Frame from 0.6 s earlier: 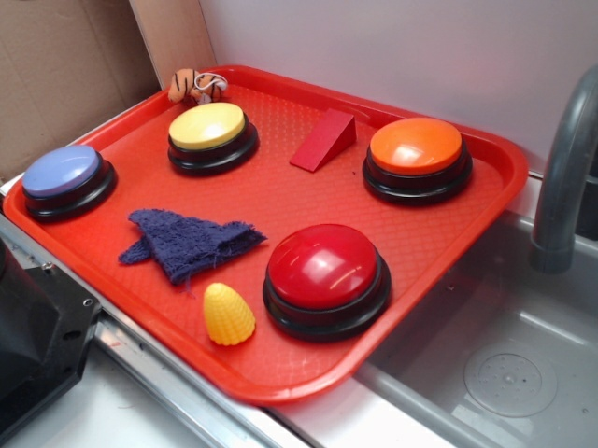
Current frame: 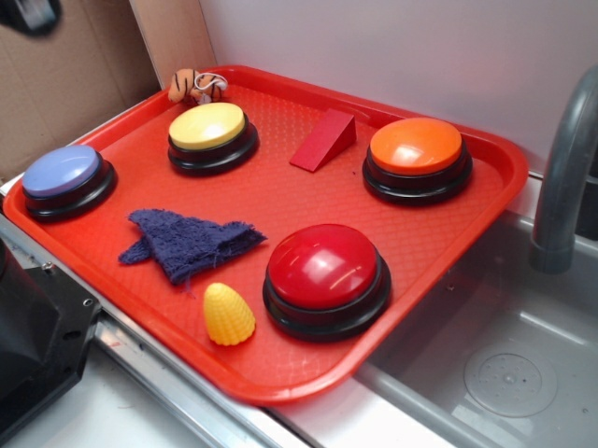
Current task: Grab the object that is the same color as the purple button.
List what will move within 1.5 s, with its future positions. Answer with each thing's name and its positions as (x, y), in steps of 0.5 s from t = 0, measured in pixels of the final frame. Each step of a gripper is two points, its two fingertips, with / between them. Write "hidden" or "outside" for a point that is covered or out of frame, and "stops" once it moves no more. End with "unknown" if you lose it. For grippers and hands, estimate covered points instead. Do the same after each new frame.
robot's right gripper: (11, 13)/(50, 39) (136, 121)/(122, 180) (181, 208)/(160, 259) (218, 244)/(204, 293)

